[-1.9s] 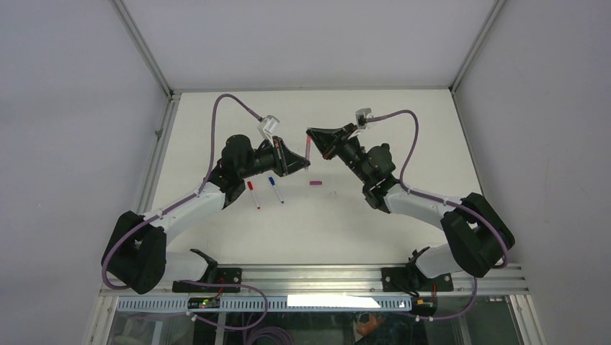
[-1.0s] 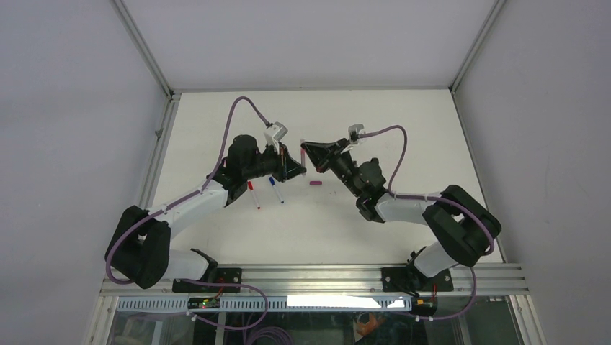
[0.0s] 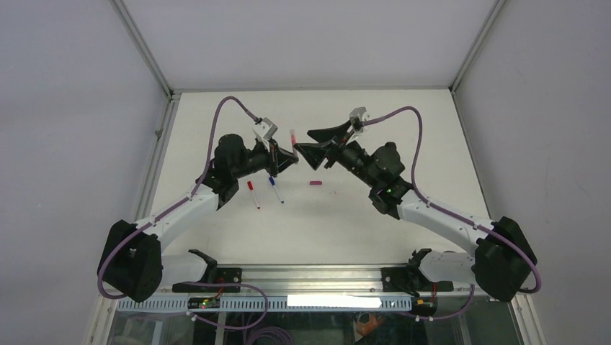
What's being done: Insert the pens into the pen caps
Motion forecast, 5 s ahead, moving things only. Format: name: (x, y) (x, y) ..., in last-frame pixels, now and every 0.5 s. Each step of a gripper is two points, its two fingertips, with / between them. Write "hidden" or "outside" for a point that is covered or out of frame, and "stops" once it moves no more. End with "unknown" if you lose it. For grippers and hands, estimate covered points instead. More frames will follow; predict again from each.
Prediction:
pink highlighter pen: (294, 147) (300, 157) (301, 157) (301, 158) (301, 158) (302, 157) (302, 157) (303, 158) (301, 159) (298, 157) (291, 146)
robot's left gripper: (297, 157)/(298, 158) (302, 167)/(302, 168) (302, 168)/(303, 169) (303, 169)/(303, 170) (302, 168)/(303, 168) (304, 162)/(307, 165) (307, 161)/(308, 162) (306, 163)/(307, 164) (304, 163)/(305, 164) (299, 167)/(300, 168) (294, 151)/(296, 152)
robot's right gripper: (295, 143)/(308, 132) (287, 145)/(297, 136) (292, 144)/(307, 134) (294, 143)/(304, 136) (295, 141)/(296, 140) (296, 140)/(297, 140) (297, 140)/(298, 139) (299, 143)/(300, 143) (299, 145)/(300, 145) (296, 148)/(297, 148) (316, 96)/(339, 95)

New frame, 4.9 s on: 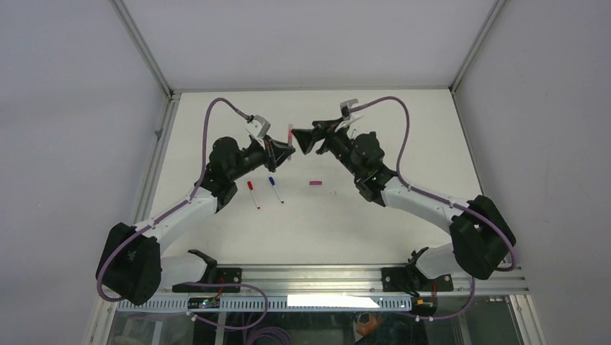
pink highlighter pen: (290, 142) (292, 157) (299, 169) (308, 172) (311, 175) (311, 175) (311, 175) hidden hidden hidden hidden
white marker pen: (351, 144) (351, 144) (351, 144) (354, 145) (355, 155) (344, 178) (333, 202) (327, 211) (329, 204) (332, 196) (335, 190)
robot's left gripper: (293, 147)/(294, 148) (292, 164)/(293, 164) (286, 164)/(291, 165) (286, 166)/(291, 167) (283, 167)/(288, 168) (280, 166)/(285, 168) (287, 171)/(292, 176) (290, 178)/(295, 184) (296, 178)/(301, 185) (319, 191)/(322, 199) (330, 185)/(332, 190)
robot's right gripper: (294, 128)/(313, 121) (346, 108)/(364, 112) (353, 132)/(367, 135) (353, 141)/(361, 142) (356, 143)/(356, 143) (346, 168)/(346, 168) (326, 203)/(326, 203) (322, 211)/(322, 210) (319, 193)/(324, 180) (341, 159)/(368, 143) (350, 157)/(380, 146)

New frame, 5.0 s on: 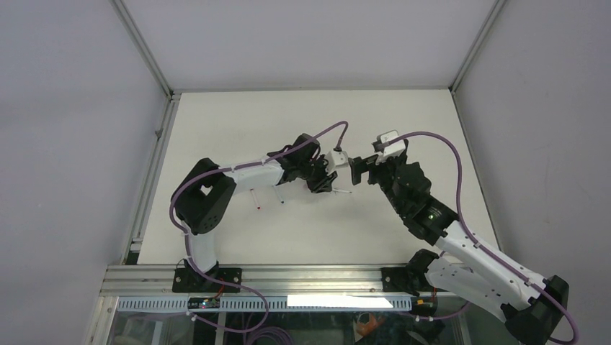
white marker pen: (335, 190) (337, 190) (341, 193) (342, 195) (322, 188) (300, 181) (288, 178) (280, 176) stops
magenta pen cap: hidden hidden hidden hidden hidden (316, 183) hidden hidden hidden hidden (314, 169)
robot's left gripper: (330, 185)/(332, 190) (332, 188)/(333, 194) (337, 196)/(337, 199) (338, 197)/(338, 198) (318, 180)/(319, 181) (290, 189)/(291, 190) (277, 182)/(278, 183) (276, 183)/(277, 183) (275, 182)/(276, 182) (275, 182)/(276, 182) (279, 184)/(280, 184)
robot's right gripper: (350, 157)/(380, 146) (354, 155)/(384, 145) (358, 153)/(389, 145) (390, 144)/(422, 149) (365, 148)/(395, 145) (326, 167)/(345, 156) (313, 178)/(323, 169) (313, 187)/(320, 177) (312, 186)/(316, 180) (311, 183)/(311, 182) (315, 169)/(315, 169)

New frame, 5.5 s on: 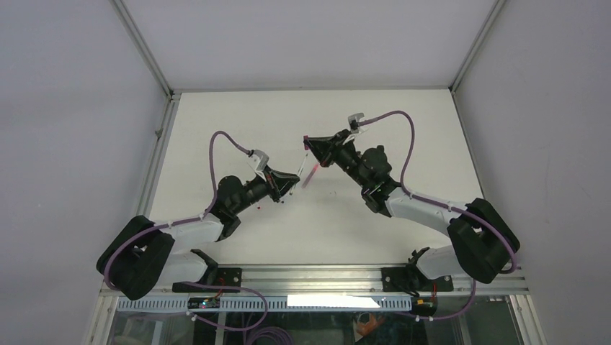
white marker pen: (300, 171) (300, 169) (300, 167) (299, 166) (299, 163) (300, 155) (300, 159) (300, 162) stops
robot's left gripper: (298, 176)/(299, 177) (299, 171)/(300, 172) (298, 170)/(299, 170) (298, 169)/(299, 170) (299, 162)/(300, 163) (300, 156)/(300, 157) (300, 157)/(301, 158) (300, 163)/(301, 164) (305, 163)/(308, 167) (307, 164)/(311, 169) (310, 164)/(312, 167)
robot's right gripper: (306, 138)/(306, 138) (308, 137)/(308, 137) (307, 137)/(307, 137) (304, 139)/(304, 139) (302, 140)/(302, 140) (293, 155)/(300, 150) (294, 155)/(300, 150) (296, 154)/(296, 154) (298, 154)/(299, 154) stops

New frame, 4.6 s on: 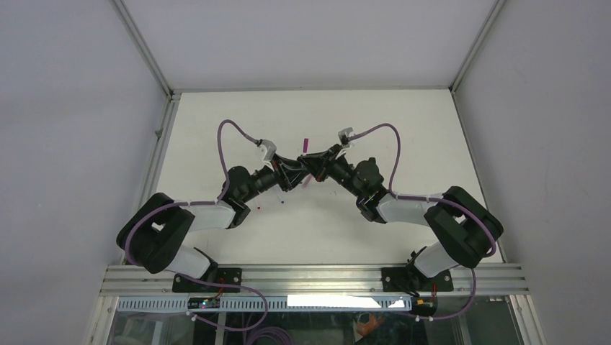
robot's right gripper: (299, 156)/(299, 155) (301, 155)/(302, 155) (302, 148)/(302, 148) (300, 149)/(300, 149) (297, 153)/(302, 149) (304, 134)/(311, 130) (302, 132)/(307, 128) (302, 134)/(304, 133) stops

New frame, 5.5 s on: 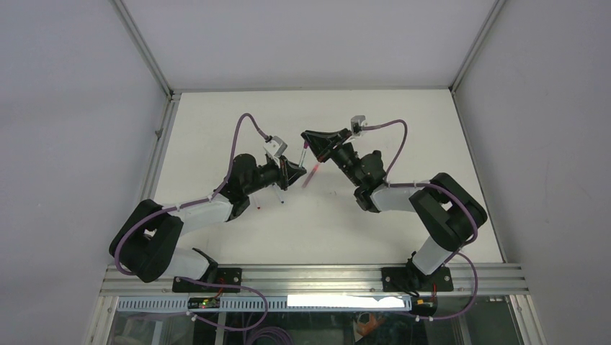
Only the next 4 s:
white marker pen: (301, 163) (298, 163) (295, 164) (292, 165) (289, 158) (296, 157) (295, 175) stops
magenta pen cap: (305, 143) (303, 143) (300, 144) (296, 146) (292, 139) (301, 141) (301, 160) stops
robot's left gripper: (304, 166)/(305, 168) (301, 166)/(303, 168) (299, 167)/(300, 168) (296, 171)/(297, 172) (293, 165)/(294, 166) (296, 172)/(298, 173) (289, 185)/(294, 185) (268, 158)/(295, 163) (227, 150)/(256, 149)
robot's right gripper: (303, 133)/(303, 133) (299, 133)/(300, 133) (297, 135)/(297, 135) (294, 138)/(294, 138) (339, 97)/(362, 93) (360, 147)/(382, 148) (363, 164)/(389, 165) (358, 158)/(386, 160) (351, 161)/(378, 163)

